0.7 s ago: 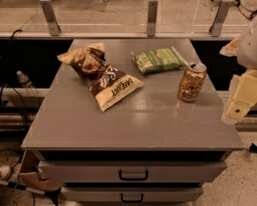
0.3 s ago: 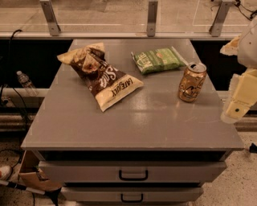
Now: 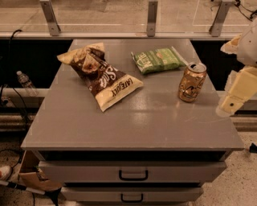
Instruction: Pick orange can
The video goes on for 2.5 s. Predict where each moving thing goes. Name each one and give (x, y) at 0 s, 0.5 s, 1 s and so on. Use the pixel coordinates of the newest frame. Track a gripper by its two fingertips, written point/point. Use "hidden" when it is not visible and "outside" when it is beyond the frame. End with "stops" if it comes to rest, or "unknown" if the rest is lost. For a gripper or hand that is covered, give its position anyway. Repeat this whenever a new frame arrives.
orange can: (192, 82) (192, 82) (192, 82) (192, 82) (190, 84) (187, 86)
robot gripper: (221, 114)/(222, 49) (207, 102)/(222, 51) (197, 97)/(213, 58) (189, 95)/(200, 66) (186, 91)/(193, 72) (185, 87)/(190, 74)

